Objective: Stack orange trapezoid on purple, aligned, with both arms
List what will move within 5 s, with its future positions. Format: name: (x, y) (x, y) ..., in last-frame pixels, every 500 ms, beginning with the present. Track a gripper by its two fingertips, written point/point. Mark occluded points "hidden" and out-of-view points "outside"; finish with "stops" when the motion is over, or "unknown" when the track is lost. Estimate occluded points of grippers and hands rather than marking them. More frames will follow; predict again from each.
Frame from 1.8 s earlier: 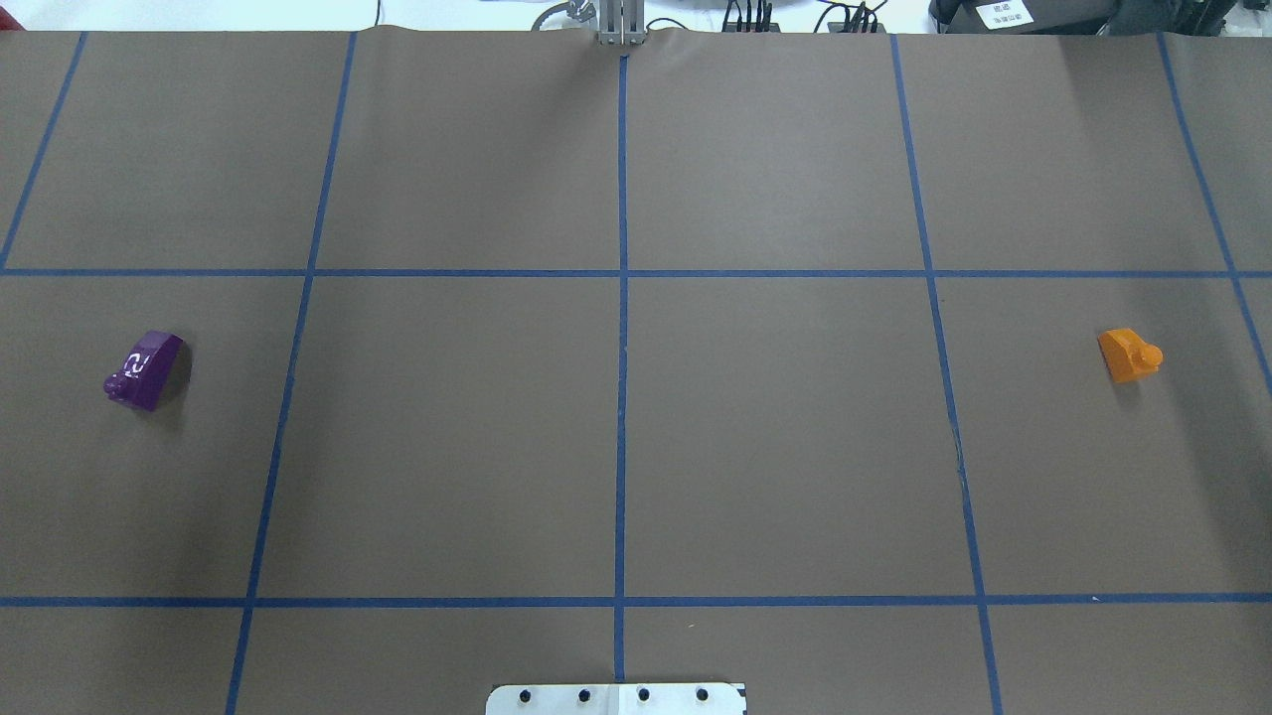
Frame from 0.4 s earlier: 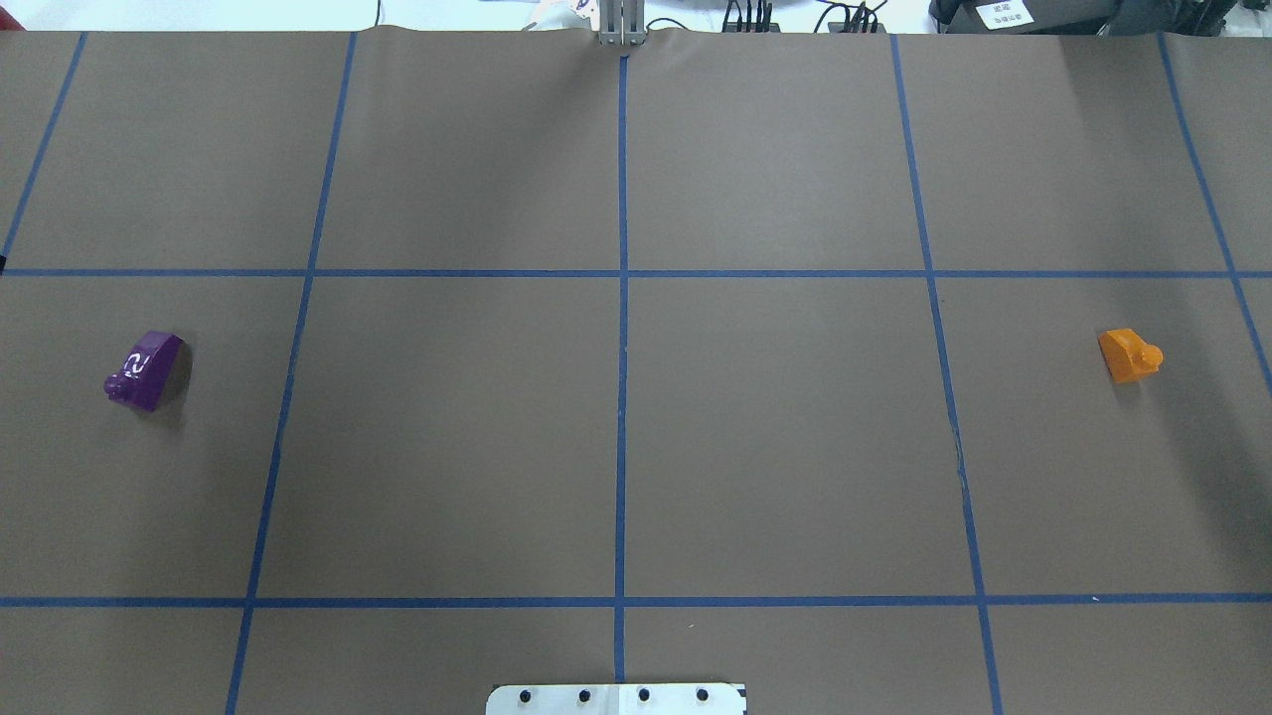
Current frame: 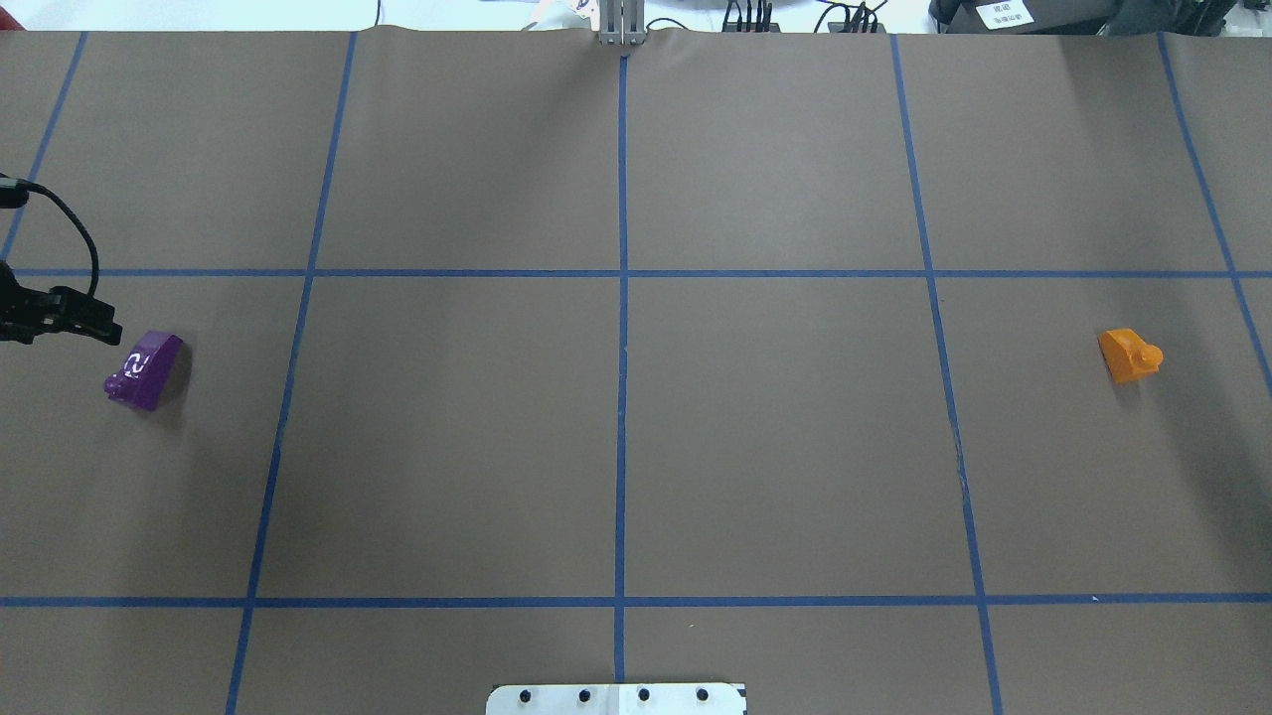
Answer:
purple trapezoid block: (145, 371) (145, 371) (145, 371) (146, 368) (183, 348) (363, 306) (539, 266) (594, 281) (617, 298) (622, 306) (628, 315)
robot's left gripper: (37, 334)/(116, 336) (87, 369)/(161, 374) (101, 386)/(166, 392) (124, 392)/(152, 395) (155, 371)/(181, 375) (318, 317)/(344, 324) (517, 286)/(542, 296) (585, 290)/(608, 302) (599, 312)/(621, 326) (607, 322)/(629, 337) (592, 288)/(651, 327)

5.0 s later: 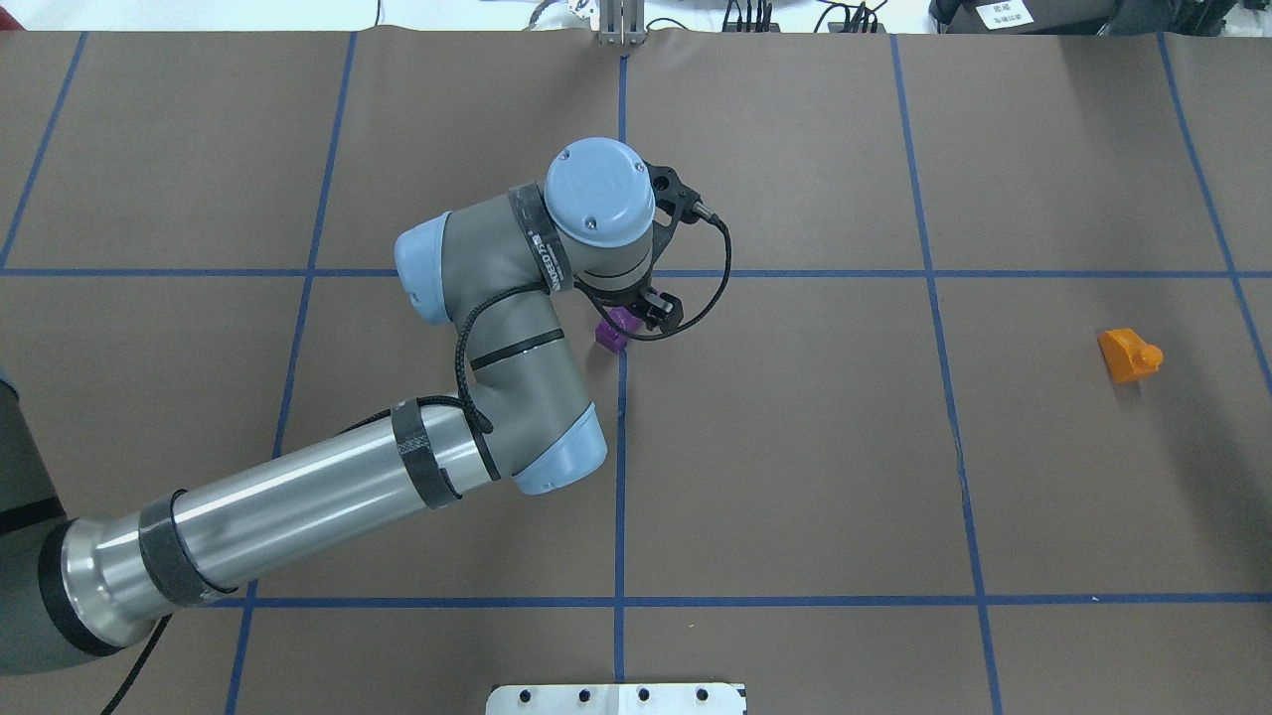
orange trapezoid block: (1129, 355) (1129, 355) (1129, 355) (1129, 355) (1126, 354) (1107, 329) (1034, 250) (843, 210) (685, 251) (632, 290) (608, 309)
robot's left gripper: (593, 282)/(653, 321) (584, 225)/(653, 261) (567, 209)/(641, 246) (554, 214)/(627, 252) (551, 215)/(625, 253) (545, 211)/(619, 249) (474, 186)/(550, 222) (252, 157)/(327, 195) outside/(47, 215) outside outside
robot's right gripper: outside (1221, 271)/outside (1135, 337)/(1204, 336) (1102, 361)/(1169, 358) (1096, 366)/(1151, 362) (1095, 350)/(1119, 348) (1020, 262)/(1046, 263) (831, 216)/(859, 223) (667, 247)/(694, 259) (618, 302)/(640, 319) (595, 304)/(613, 322)

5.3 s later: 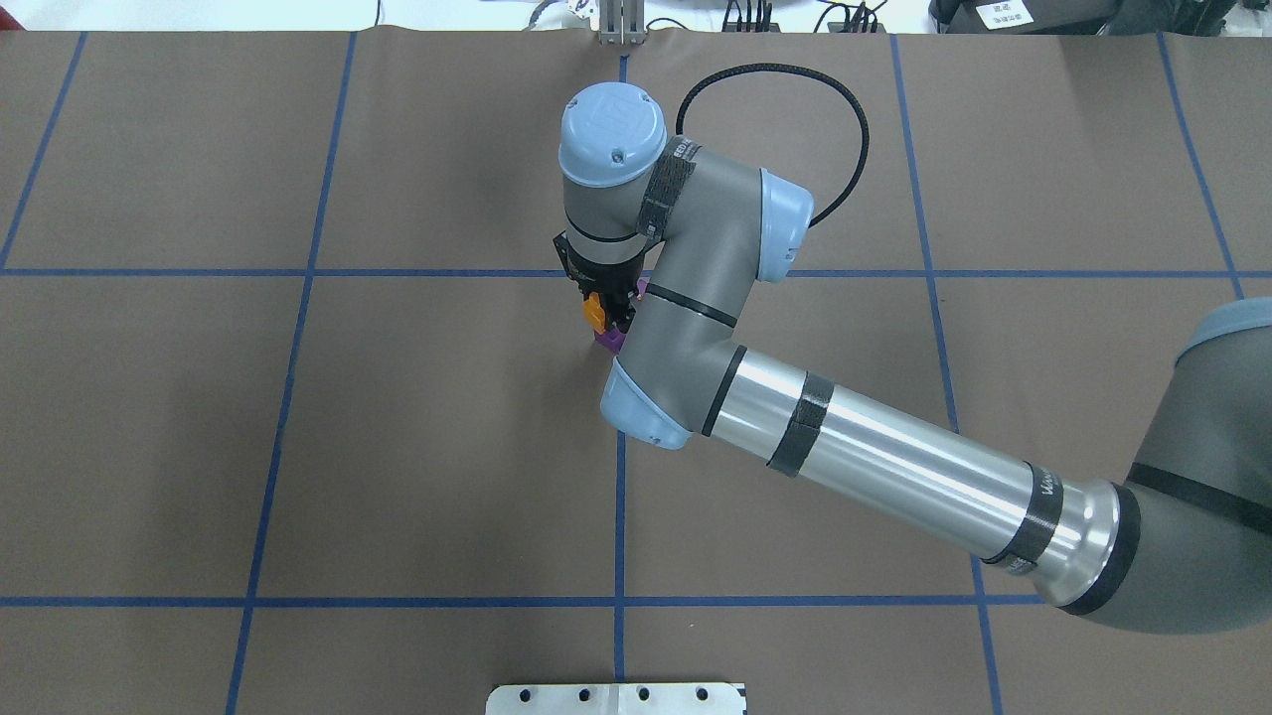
orange trapezoid block: (602, 308) (605, 309) (607, 310) (610, 312) (611, 314) (613, 317) (615, 320) (619, 320) stops
robot's right gripper: (592, 304)/(610, 322) (589, 296)/(607, 316) (600, 301)/(618, 320) (602, 309)/(620, 327) (601, 308)/(619, 327) (605, 313)/(624, 331) (605, 320)/(623, 338) (604, 325)/(624, 342) (606, 315)/(627, 332) (591, 247)/(648, 297) (714, 169)/(789, 211)

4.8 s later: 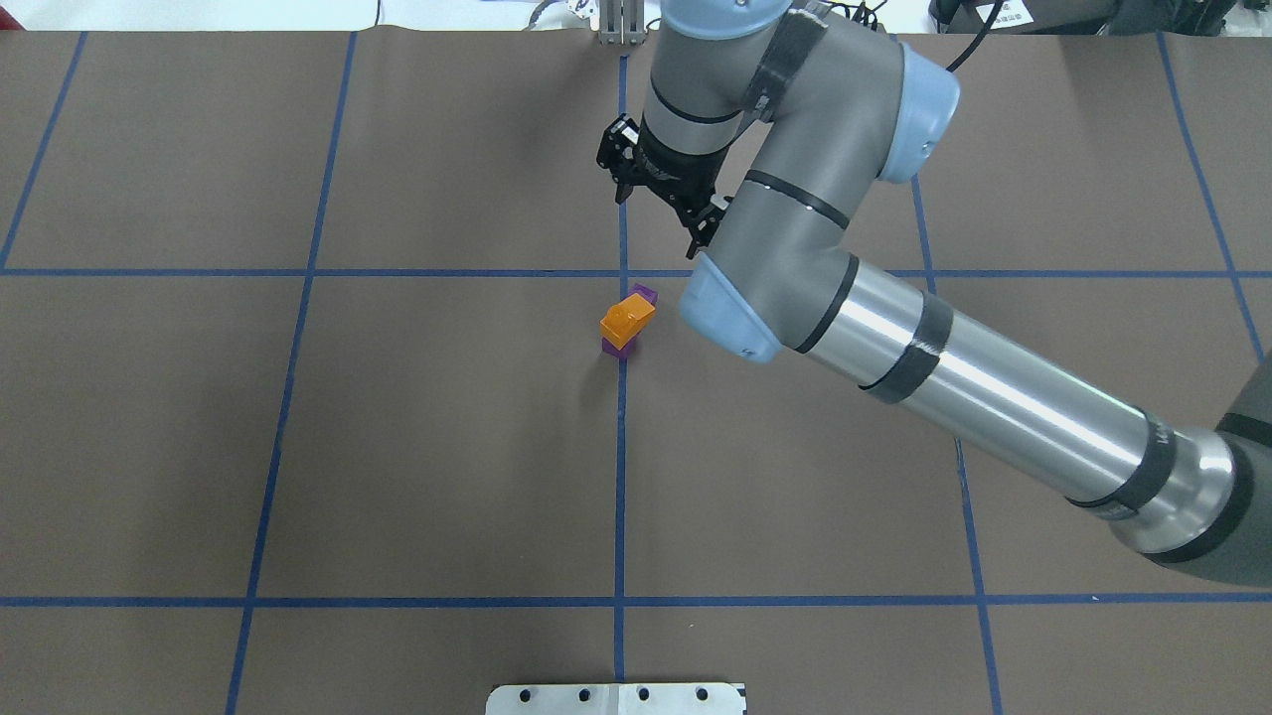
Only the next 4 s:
robot's right gripper: (625, 200)/(690, 250) (859, 146)/(942, 175) (1196, 165)/outside outside outside outside outside outside outside

